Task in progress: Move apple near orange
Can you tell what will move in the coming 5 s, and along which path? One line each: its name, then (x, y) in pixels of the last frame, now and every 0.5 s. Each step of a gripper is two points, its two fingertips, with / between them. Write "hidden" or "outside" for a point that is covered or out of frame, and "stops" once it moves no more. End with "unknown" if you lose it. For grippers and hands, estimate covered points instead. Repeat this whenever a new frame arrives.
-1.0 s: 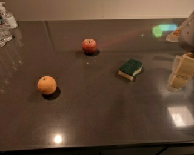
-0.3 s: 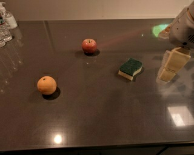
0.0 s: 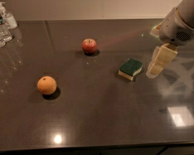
red apple: (89, 46) (89, 46) (89, 46) (89, 46) (89, 46) (89, 46) (89, 46) (89, 47) (89, 47) (86, 55) (81, 64)
robot gripper: (150, 76)/(151, 33) (138, 69)/(142, 31) (123, 64)/(129, 31) (110, 60)/(118, 31) (99, 57)/(107, 33) (90, 57)/(98, 35) (85, 56)/(93, 37) (85, 54)/(89, 42) (86, 54)/(89, 42) (85, 63)/(85, 49) (81, 74)/(79, 58)

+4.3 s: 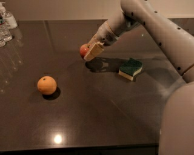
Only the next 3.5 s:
red apple: (88, 52) (82, 61) (77, 71) (73, 77) (71, 79) (70, 80) stops
robot gripper: (86, 60)/(87, 46) (82, 70)/(81, 55) (78, 81)/(75, 63) (74, 88)/(70, 69) (72, 90)/(68, 71) (71, 91)/(67, 72) stops

